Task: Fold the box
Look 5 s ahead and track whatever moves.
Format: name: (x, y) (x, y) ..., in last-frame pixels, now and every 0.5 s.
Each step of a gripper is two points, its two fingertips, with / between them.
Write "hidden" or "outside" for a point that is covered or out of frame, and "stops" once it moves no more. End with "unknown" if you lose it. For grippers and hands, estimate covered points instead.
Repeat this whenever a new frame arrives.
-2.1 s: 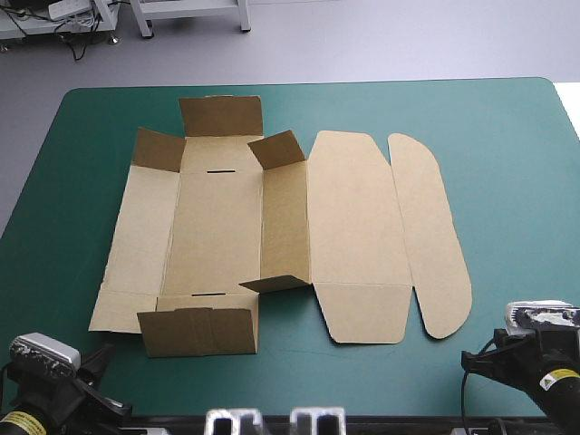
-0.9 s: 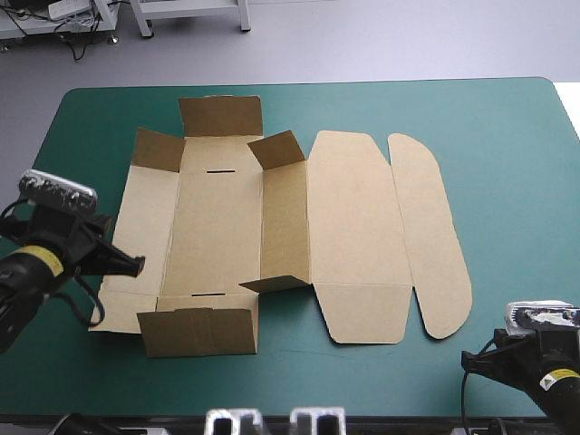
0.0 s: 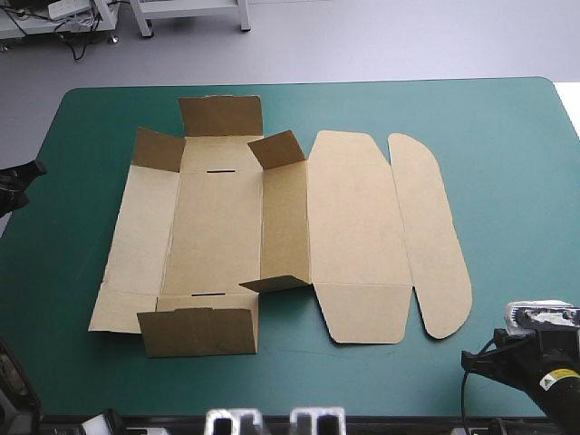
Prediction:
brown cardboard box: (281, 231) (281, 231) (281, 231) (282, 231) (284, 230) (279, 230) (311, 247) (343, 263) (362, 272) (347, 273) (305, 267)
left gripper: (24, 194)/(26, 201) (63, 216)/(65, 223) (98, 234)/(76, 249) (133, 249)/(112, 260) (164, 256)/(143, 262) (150, 239)/(146, 244) (188, 208)/(185, 213) (228, 177)/(225, 183) (277, 164)/(275, 169) (303, 156)/(302, 160) (292, 154)/(291, 160)
right gripper: (495, 334)/(501, 330) (495, 334)/(501, 330) (495, 334)/(501, 330) (495, 334)/(501, 330) (495, 334)/(501, 330) (495, 334)/(501, 330) (492, 335)/(498, 330) (490, 335)/(496, 329) (505, 309)/(511, 303) (513, 286)/(520, 280) (514, 261)/(520, 255)

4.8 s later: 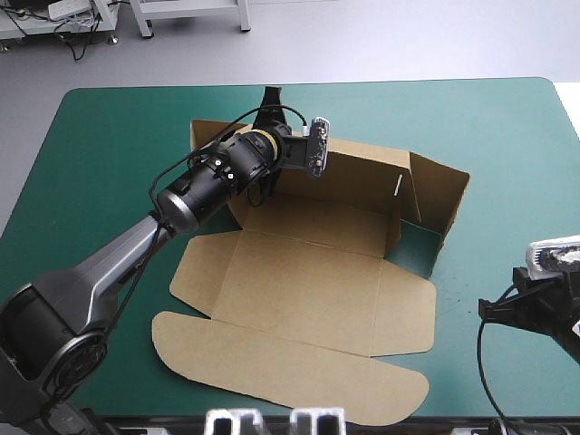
brown cardboard box: (304, 267) (306, 268) (300, 270) (296, 272) (294, 273) (294, 273) (293, 273) (295, 271) (309, 255) stops
left gripper: (299, 155)/(298, 160) (279, 153)/(277, 158) (269, 150)/(268, 156) (269, 150)/(268, 156) (269, 150)/(268, 156) (269, 150)/(268, 156) (269, 150)/(268, 156) (269, 148)/(268, 154) (268, 140)/(266, 149) (276, 138)/(271, 162) (281, 131)/(273, 173)
right gripper: (513, 274)/(519, 268) (510, 226)/(515, 221) (470, 134)/(472, 127) (438, 170)/(440, 164) (413, 208)/(414, 202) (404, 229)/(411, 233) (397, 226)/(411, 249) (372, 222)/(388, 245) (368, 195)/(378, 219) (377, 188)/(384, 207) (379, 186)/(385, 204)

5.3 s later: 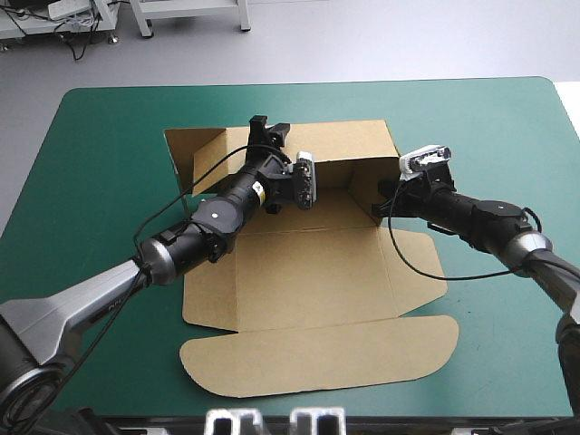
brown cardboard box: (308, 257) (317, 273) (315, 286) (312, 298) (324, 300) (337, 302) (343, 303) (343, 303) (342, 302) (339, 299) (332, 274)
left gripper: (284, 127)/(274, 179) (328, 149)/(315, 197) (257, 120)/(259, 152) (172, 86)/(191, 101) (153, 123)/(161, 140) (137, 164)/(132, 185) (116, 185)/(108, 205) (104, 194)/(99, 208) (110, 203)/(109, 211) (115, 196)/(114, 203) (123, 178)/(122, 185)
right gripper: (379, 186)/(385, 203) (376, 188)/(383, 201) (382, 204)/(387, 213) (388, 222)/(393, 227) (391, 208)/(398, 213) (392, 192)/(403, 198) (399, 175)/(414, 181) (405, 176)/(423, 179) (397, 198)/(413, 201) (384, 204)/(396, 206) (391, 175)/(398, 176)

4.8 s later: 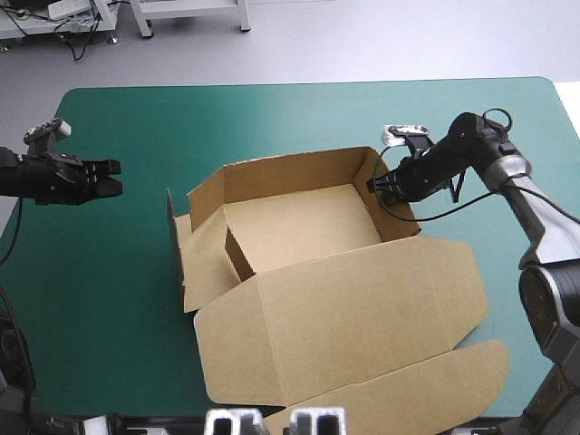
brown cardboard box: (334, 295) (329, 244) (327, 234) (312, 219) (300, 211) (299, 210) (286, 220) (265, 219) (264, 225) (271, 253) (284, 287)
left gripper: (121, 185)/(120, 192) (126, 169)/(125, 175) (161, 154)/(161, 161) (176, 141)/(175, 147) (185, 134)/(185, 141) (204, 139)/(204, 145) (206, 140)/(206, 148) (178, 155)/(172, 169) (172, 157)/(160, 172) (177, 175)/(165, 186) (201, 200)/(191, 205)
right gripper: (383, 200)/(391, 201) (403, 138)/(409, 140) (401, 128)/(407, 130) (386, 119)/(392, 121) (369, 118)/(376, 119) (365, 115)/(371, 117) (347, 125)/(353, 126) (317, 134)/(324, 136) (322, 140)/(328, 141) (336, 159)/(343, 161) (353, 188)/(361, 189)

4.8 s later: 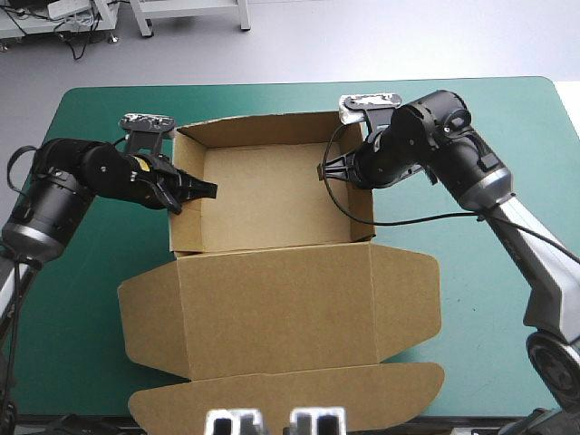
brown cardboard box: (280, 279) (289, 299) (288, 299) (297, 294) (299, 287) (290, 270) (286, 260) stops
left gripper: (190, 193)/(179, 199) (217, 209)/(208, 213) (222, 211)/(214, 214) (237, 213)/(216, 211) (253, 206)/(218, 201) (252, 193)/(212, 188) (249, 190)/(211, 185) (247, 181)/(212, 177) (244, 166)/(213, 161) (225, 143)/(197, 139) (162, 145)/(156, 152)
right gripper: (352, 179)/(359, 180) (355, 203)/(363, 203) (355, 206)/(363, 206) (351, 205)/(373, 203) (348, 199)/(377, 198) (339, 189)/(373, 187) (335, 183)/(370, 180) (340, 174)/(374, 171) (347, 161)/(379, 158) (359, 152)/(390, 150) (356, 164)/(382, 162)

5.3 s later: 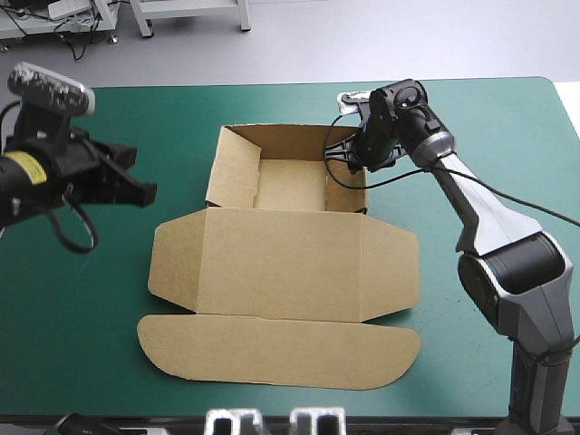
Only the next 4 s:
brown cardboard box: (283, 260) (285, 263) (335, 245) (411, 255) (473, 264) stops
left gripper: (127, 148)/(132, 160) (79, 267)/(86, 274) (91, 342)/(98, 347) (91, 346)/(98, 351) (91, 349)/(99, 354) (97, 349)/(104, 355) (128, 354)/(134, 361) (132, 347)/(140, 353) (132, 347)/(140, 353)
right gripper: (353, 171)/(377, 169) (355, 182)/(363, 181) (393, 154)/(400, 153) (476, 173)/(483, 172) (538, 185)/(557, 185) (532, 169)/(561, 172) (525, 267)/(532, 262) (512, 330)/(519, 324) (517, 326)/(523, 321)

